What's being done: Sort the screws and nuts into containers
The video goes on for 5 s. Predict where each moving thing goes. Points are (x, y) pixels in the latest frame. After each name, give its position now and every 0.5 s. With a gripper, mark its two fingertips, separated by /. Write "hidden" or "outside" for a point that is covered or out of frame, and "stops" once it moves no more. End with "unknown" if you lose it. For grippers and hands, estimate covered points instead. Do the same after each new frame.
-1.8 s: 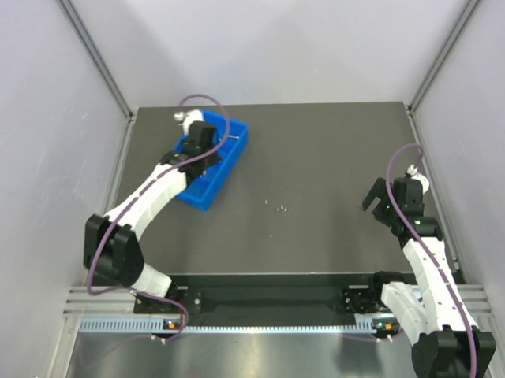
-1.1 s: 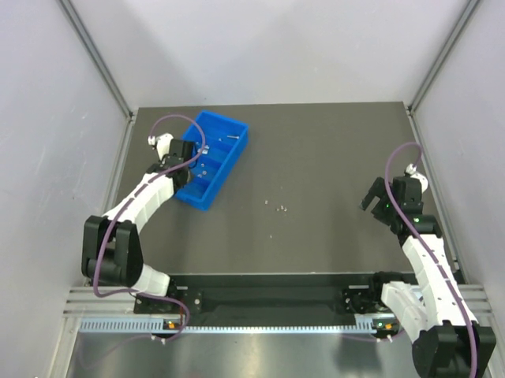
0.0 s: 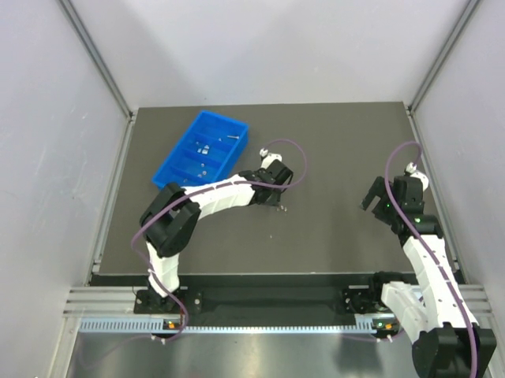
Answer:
robot's left gripper: (261, 199)/(272, 201) (260, 201)/(268, 201) (264, 201)/(265, 201) (223, 165)/(224, 165) (180, 180)/(181, 179) (183, 184)/(194, 179) (265, 195)/(275, 196) (270, 200)/(280, 204) (274, 203)/(283, 210) (275, 208)/(281, 213) (278, 209)/(279, 209)

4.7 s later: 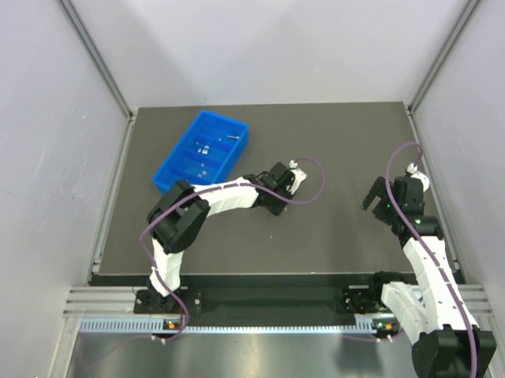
robot's left gripper: (277, 208)/(280, 211) (277, 208)/(277, 208) (249, 202)/(250, 202) (190, 172)/(191, 172) (181, 183)/(185, 180) (235, 171)/(247, 169) (276, 200)/(285, 200) (277, 202)/(284, 202) (276, 206)/(283, 206) (280, 205)/(280, 205) (256, 189)/(256, 189)

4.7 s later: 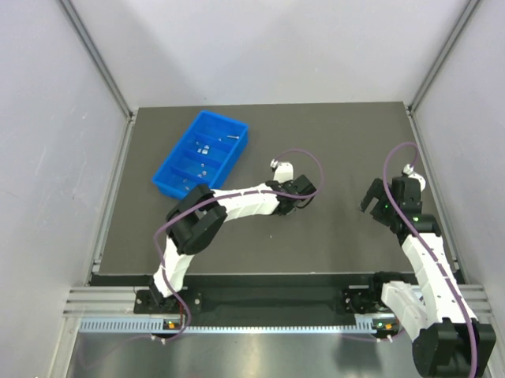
small metal nut: hidden hidden hidden (286, 209) hidden hidden hidden hidden hidden hidden (188, 189)
robot's left gripper: (278, 205)/(278, 205) (205, 165)/(205, 165) (185, 182)/(185, 182) (260, 183)/(274, 182) (286, 203)/(297, 205) (283, 206)/(292, 208) (286, 209)/(287, 209) (254, 184)/(254, 184) (185, 176)/(185, 176) (178, 183)/(191, 175) (172, 138)/(198, 127)
robot's right gripper: (362, 204)/(388, 218) (360, 202)/(386, 216) (359, 203)/(384, 216) (362, 204)/(388, 218) (367, 204)/(393, 219) (367, 205)/(393, 219) (367, 205)/(393, 219) (366, 205)/(392, 220) (365, 205)/(390, 220) (364, 200)/(390, 215) (378, 158)/(405, 173)

